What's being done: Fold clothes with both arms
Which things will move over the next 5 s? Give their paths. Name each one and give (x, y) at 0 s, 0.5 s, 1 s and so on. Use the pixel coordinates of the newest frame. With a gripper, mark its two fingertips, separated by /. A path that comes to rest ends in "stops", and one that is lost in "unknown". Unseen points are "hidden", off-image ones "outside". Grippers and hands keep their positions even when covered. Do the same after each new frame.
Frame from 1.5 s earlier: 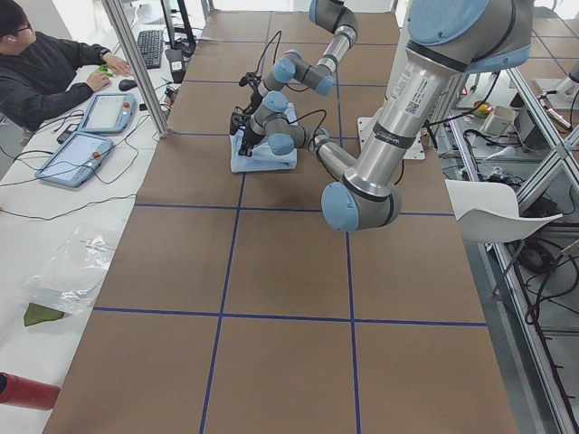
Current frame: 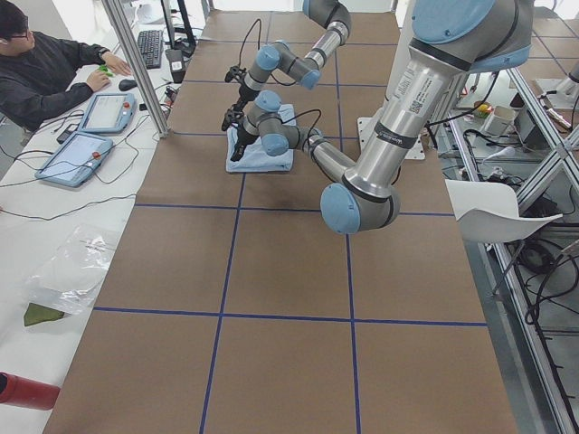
robot's left gripper: (233, 160)/(237, 150) (258, 160)/(265, 144) (272, 171)/(279, 157) (281, 176)/(288, 162) (284, 174)/(292, 160) (282, 152)/(290, 137) (252, 149)/(265, 135) (226, 182)/(245, 167) (227, 244)/(246, 224) (238, 290)/(253, 264) (267, 309)/(280, 278)
robot's right gripper: (233, 120)/(239, 112) (231, 118)/(240, 108) (231, 118)/(240, 108) (232, 118)/(241, 107) (235, 116)/(243, 106) (251, 103)/(257, 93) (255, 75)/(258, 64) (254, 37)/(251, 26) (274, 11)/(269, 2) (300, 13)/(298, 6) (301, 13)/(299, 6)

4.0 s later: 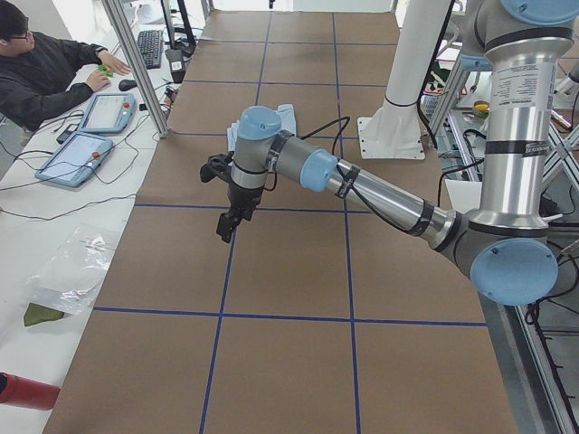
robot's left gripper: (226, 239)/(246, 219) (236, 287)/(251, 262) (265, 307)/(278, 277) (272, 322)/(283, 291) (275, 332)/(286, 300) stops
robot's right gripper: (271, 12)/(266, 3) (299, 13)/(297, 5) (301, 13)/(299, 6) (302, 16)/(299, 10) (302, 16)/(298, 11) (301, 16)/(298, 10) (301, 16)/(297, 10) (300, 15)/(297, 8) stops

